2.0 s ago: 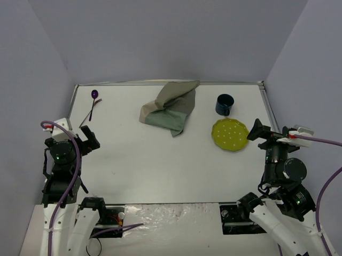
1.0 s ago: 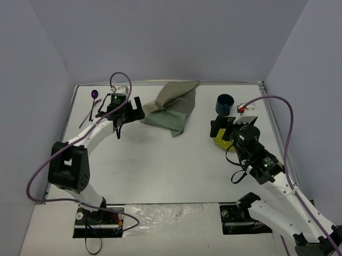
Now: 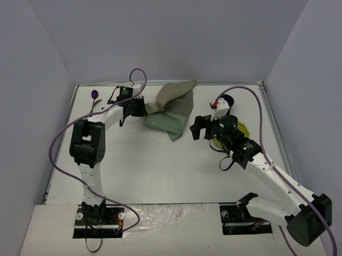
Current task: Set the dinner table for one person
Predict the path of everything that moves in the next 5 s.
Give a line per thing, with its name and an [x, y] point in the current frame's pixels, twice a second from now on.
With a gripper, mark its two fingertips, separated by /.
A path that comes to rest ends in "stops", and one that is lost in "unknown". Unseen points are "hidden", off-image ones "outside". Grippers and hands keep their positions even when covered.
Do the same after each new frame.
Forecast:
green and beige patchwork cloth: [172, 109] [155, 121] [142, 131] [145, 135] [153, 138] [152, 137] [152, 137] [152, 137] [153, 136] [161, 129] [164, 142]
robot's left gripper: [147, 114]/[148, 114] [132, 124]/[133, 124] [124, 131]/[125, 130] [147, 129]/[148, 129] [156, 137]/[175, 141] [114, 111]/[131, 106] [113, 125]/[128, 119] [113, 133]/[127, 125] [122, 129]/[123, 128] [116, 105]/[116, 105] [114, 133]/[115, 133]
robot's right gripper: [190, 127]/[209, 122] [181, 120]/[199, 118] [176, 128]/[193, 125] [179, 132]/[195, 129] [186, 134]/[204, 130] [186, 136]/[203, 131] [171, 150]/[186, 140] [155, 164]/[170, 151] [156, 155]/[162, 151] [177, 131]/[178, 130] [180, 145]/[181, 144]

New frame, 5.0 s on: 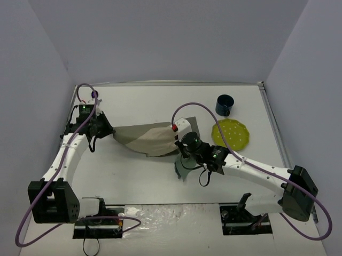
green and beige patchwork cloth: [164, 142] [167, 147] [168, 151] [162, 155] [159, 157] [157, 156] [157, 156] [157, 156] [157, 156] [158, 155] [157, 152]
robot's left gripper: [114, 130]/[115, 130] [120, 133]/[121, 132] [124, 128]/[125, 127] [110, 134]/[112, 133] [92, 147]/[110, 138] [87, 145]/[103, 134] [90, 144]/[105, 135] [90, 142]/[105, 133] [92, 141]/[107, 133] [97, 140]/[108, 135] [103, 137]/[104, 137]
robot's right gripper: [180, 144]/[181, 143] [168, 156]/[179, 147] [146, 157]/[156, 147] [167, 144]/[180, 137] [179, 116]/[193, 113] [184, 121]/[198, 117] [183, 125]/[196, 119] [188, 122]/[191, 121] [189, 121]/[190, 121] stops

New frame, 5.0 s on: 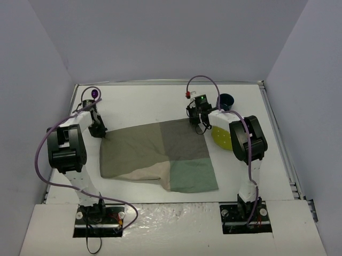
green and beige patchwork cloth: [158, 155] [145, 122] [118, 108] [110, 129] [133, 143] [145, 147] [144, 145] [144, 144] [144, 144] [143, 141] [142, 140]
robot's left gripper: [103, 137]/[104, 137] [84, 95]/[85, 95] [46, 76]/[48, 76] [41, 63]/[42, 63] [120, 93]/[121, 93] [129, 91]/[130, 91] [121, 87]/[134, 89] [101, 94]/[120, 90] [105, 127]/[122, 123] [100, 119]/[116, 114] [99, 115]/[115, 110]
robot's right gripper: [191, 122]/[192, 121] [195, 99]/[196, 99] [185, 106]/[186, 106] [175, 122]/[176, 121] [199, 138]/[200, 138] [201, 134]/[202, 134] [202, 128]/[213, 129] [182, 132]/[199, 129] [175, 145]/[190, 140] [170, 138]/[185, 133] [168, 138]/[184, 134]

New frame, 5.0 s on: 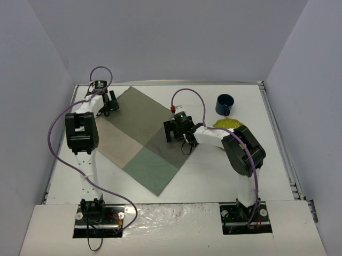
robot's left gripper: [99, 115]/[115, 110] [96, 106]/[113, 101] [109, 130]/[126, 124] [109, 139]/[126, 132] [111, 131]/[128, 126] [100, 115]/[121, 111] [96, 131]/[117, 129] [95, 131]/[116, 129] stops
robot's right gripper: [168, 138]/[184, 134] [174, 127]/[189, 125] [194, 131]/[197, 132] [201, 133]/[204, 134] [205, 114]/[218, 118] [239, 124]/[255, 136] [241, 140]/[251, 148] [243, 140]/[247, 144] [245, 141]/[246, 142] [242, 142]/[244, 144] [241, 142]/[243, 144]

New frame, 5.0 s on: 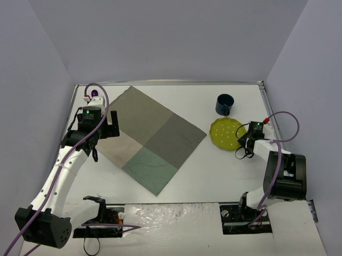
yellow-green polka dot plate: [228, 134] [227, 136] [224, 133] [204, 121] [159, 123] [145, 124] [139, 129] [138, 131] stops
robot's left gripper: [93, 131]/[115, 129] [93, 131]/[115, 129] [93, 131]/[115, 129] [93, 132]/[114, 129] [89, 135]/[111, 132] [87, 135]/[109, 132] stops
robot's right gripper: [241, 142]/[243, 145] [243, 144]/[244, 145] [244, 138]/[245, 139] [217, 119]/[219, 120] [175, 120]/[177, 120] [161, 121]/[162, 121] [155, 126]/[157, 126] [155, 129]/[156, 130] [154, 126]/[164, 128] [204, 98]/[221, 101] [225, 109]/[236, 110]

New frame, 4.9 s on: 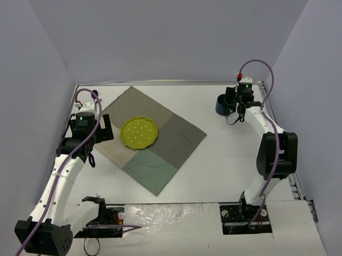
dark blue mug: [224, 105] [224, 105] [222, 105] [215, 105] [196, 115] [192, 127] [191, 131] stops
robot's left gripper: [86, 135]/[108, 132] [85, 136]/[106, 132] [84, 136]/[106, 132] [84, 136]/[106, 132] [83, 136]/[105, 131] [84, 136]/[105, 132] [83, 136]/[105, 132] [87, 136]/[108, 132] [79, 112]/[98, 106] [83, 113]/[96, 110] [87, 115]/[93, 113]
robot's right gripper: [226, 104]/[239, 106] [226, 113]/[232, 113] [227, 110]/[229, 110] [218, 111]/[221, 111] [196, 123]/[198, 122] [195, 132]/[198, 131] [194, 137]/[197, 136] [190, 131]/[208, 126] [192, 125]/[211, 120] [187, 132]/[204, 125] [186, 133]/[203, 127]

